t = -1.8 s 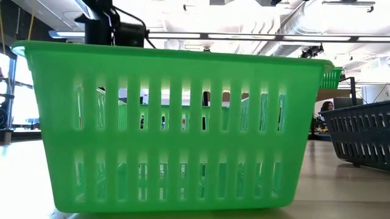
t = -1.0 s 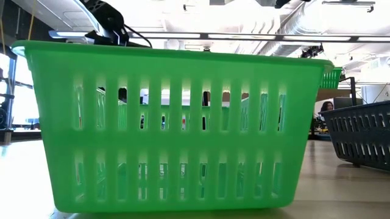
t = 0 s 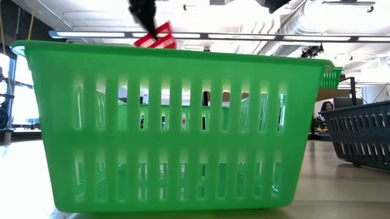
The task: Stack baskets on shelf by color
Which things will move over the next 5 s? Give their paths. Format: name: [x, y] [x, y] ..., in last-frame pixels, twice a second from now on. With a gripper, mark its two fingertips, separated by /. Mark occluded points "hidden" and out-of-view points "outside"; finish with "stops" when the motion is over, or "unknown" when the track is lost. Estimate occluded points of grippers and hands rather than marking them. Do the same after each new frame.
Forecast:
red plastic basket: [156, 44] [169, 31] [183, 17] [196, 8] [206, 23] [215, 38] [219, 45] [218, 46] [218, 47] [219, 49] [225, 54]
robot's left gripper: [157, 41]/[157, 41] outside outside outside [212, 35]/[212, 35] [216, 38]/[216, 38] [217, 47]/[217, 47] [216, 48]/[216, 48] [217, 47]/[217, 47] [219, 44]/[220, 44] [219, 45]/[221, 45]
robot's right gripper: [266, 10]/[269, 14] [260, 11]/[263, 12] [266, 21]/[269, 21] [268, 28]/[271, 28] stops

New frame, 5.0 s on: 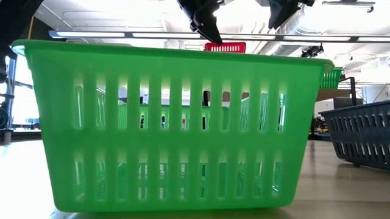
red plastic basket: [225, 54] [225, 56] [225, 55] [223, 60] [223, 61] [224, 61] hidden hidden hidden hidden hidden
robot's left gripper: [219, 45]/[221, 45] [221, 54]/[222, 55] [220, 54]/[220, 54] [219, 57]/[219, 57] [219, 60]/[219, 60] [219, 60]/[219, 60] [212, 51]/[214, 52] [194, 38]/[195, 35] [181, 38]/[181, 33] [141, 18]/[139, 10] [117, 1]/outside
robot's right gripper: [271, 29]/[274, 29] [272, 29]/[276, 30] [273, 30]/[276, 30] [273, 30]/[277, 30] [273, 30]/[277, 30] [273, 30]/[277, 30] [272, 30]/[275, 31] [271, 29]/[274, 31] [272, 16]/[275, 19] outside/[281, 1] outside

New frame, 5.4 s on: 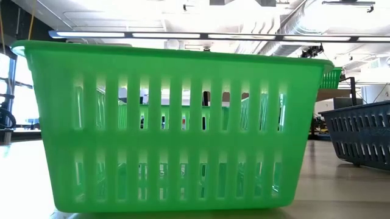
black plastic basket: [369, 136] [369, 136] [369, 136] [376, 133] [367, 102] [317, 34] [276, 28] [276, 42] [276, 56] [275, 64] [275, 65]
robot's left gripper: outside outside outside outside outside [125, 2]/outside [141, 30]/[141, 26] [141, 42]/[143, 41] stops
robot's right gripper: outside outside outside outside outside [315, 8]/[315, 8] [275, 17]/[275, 17] [273, 44]/[273, 44] [272, 54]/[272, 54] [275, 60]/[275, 60] [275, 60]/[274, 60]

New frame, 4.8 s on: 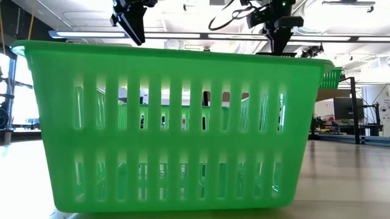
green plastic basket: [173, 127] [173, 127] [173, 127] [173, 127] [173, 127] [173, 127] [173, 127] [173, 127] [173, 127] [173, 127] [163, 125]
robot's left gripper: [141, 45]/[144, 43] [141, 45]/[143, 43] [141, 45]/[143, 42] [141, 44]/[143, 41] [128, 33]/[126, 27] [85, 16]/[79, 4] [69, 14]/[61, 0] [127, 8]/outside [158, 53]/[154, 40] [165, 105]/[161, 97] [154, 134]/[150, 129]
robot's right gripper: [276, 60]/[276, 60] [273, 53]/[271, 53] [277, 60]/[277, 60] [277, 55]/[277, 55] [266, 38]/[267, 41] [268, 18]/[271, 23] outside outside outside outside outside

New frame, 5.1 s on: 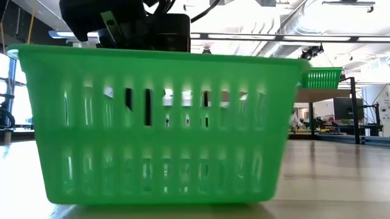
green plastic basket: [159, 124] [182, 55] [211, 38] [213, 22] [213, 15] [215, 15] [226, 18] [244, 24] [256, 32] [269, 14] [299, 23]
robot's left gripper: [153, 133]/[152, 130] [150, 115]/[150, 114] [168, 83]/[168, 83] [175, 66]/[175, 66] [176, 50]/[176, 50] [177, 51]/[177, 51] [178, 57]/[180, 45] [196, 42]/[198, 24] [198, 49]/[201, 35] [197, 53]/[200, 41] [194, 58]/[198, 47]
robot's right gripper: outside outside outside outside outside outside outside [263, 12]/[263, 12] [268, 25]/[268, 25] outside [305, 18]/[305, 18]

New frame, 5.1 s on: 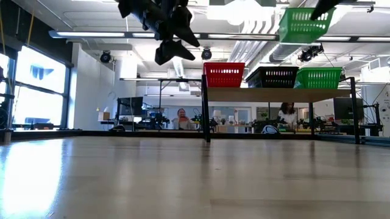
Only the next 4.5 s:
green plastic basket: [306, 26] [311, 27] [312, 29] [307, 34] [303, 40] [309, 54] [310, 59] [310, 63] [313, 70] [316, 75]
robot's right gripper: [311, 20]/[311, 20] [324, 22]/[324, 22] [327, 27]/[327, 27] [317, 30]/[317, 30] [312, 37]/[312, 37] [320, 49]/[320, 49] [317, 57]/[317, 57] [316, 60]/[316, 60] [319, 59]/[316, 60] [321, 56]/[319, 58]

